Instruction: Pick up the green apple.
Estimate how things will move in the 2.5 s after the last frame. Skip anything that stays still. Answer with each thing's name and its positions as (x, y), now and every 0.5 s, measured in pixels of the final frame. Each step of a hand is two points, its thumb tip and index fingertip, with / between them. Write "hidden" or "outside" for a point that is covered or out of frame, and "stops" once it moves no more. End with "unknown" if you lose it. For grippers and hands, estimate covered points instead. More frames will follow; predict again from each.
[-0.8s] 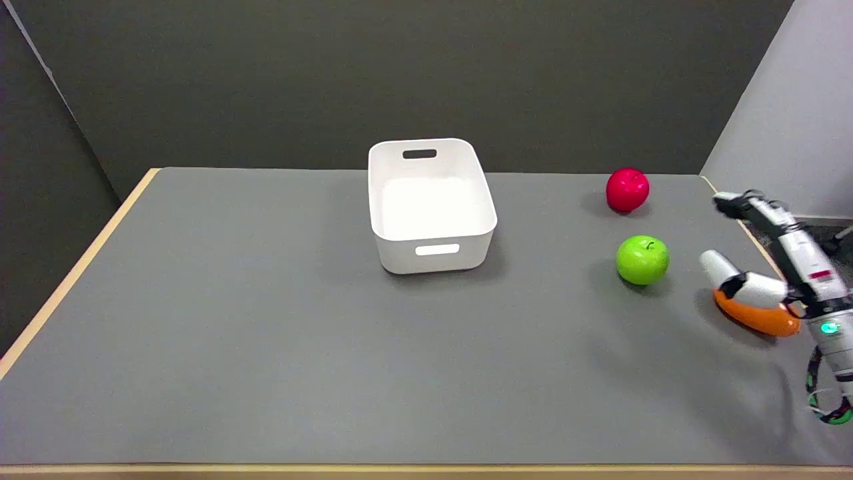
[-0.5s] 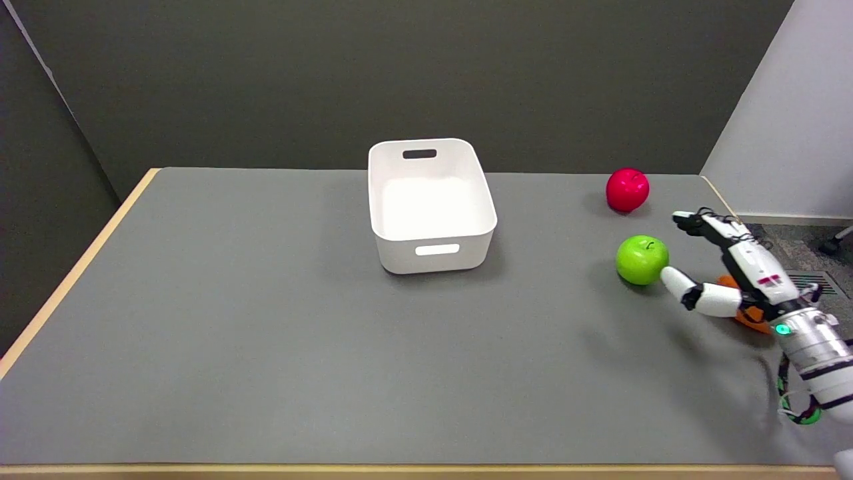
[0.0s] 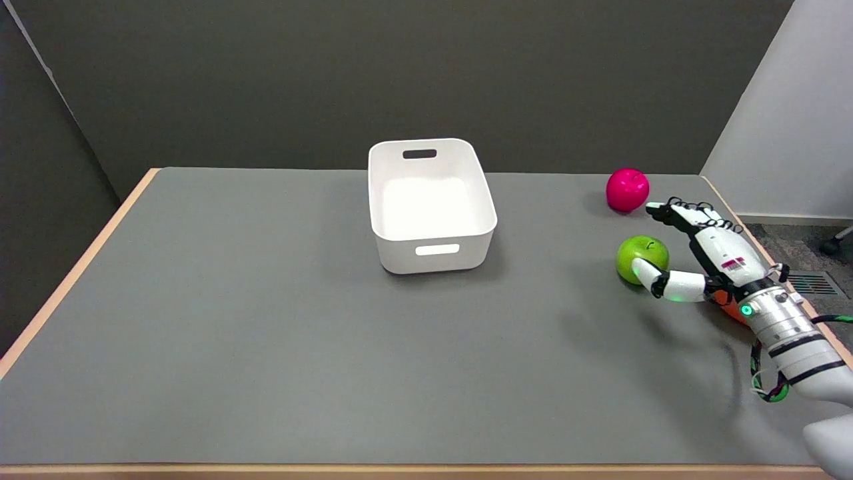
white robot hand: (637, 263)/(648, 207) (634, 259)/(646, 204) (631, 268)/(641, 214) (628, 277)/(636, 223) (625, 284)/(631, 226) (613, 295)/(629, 239)

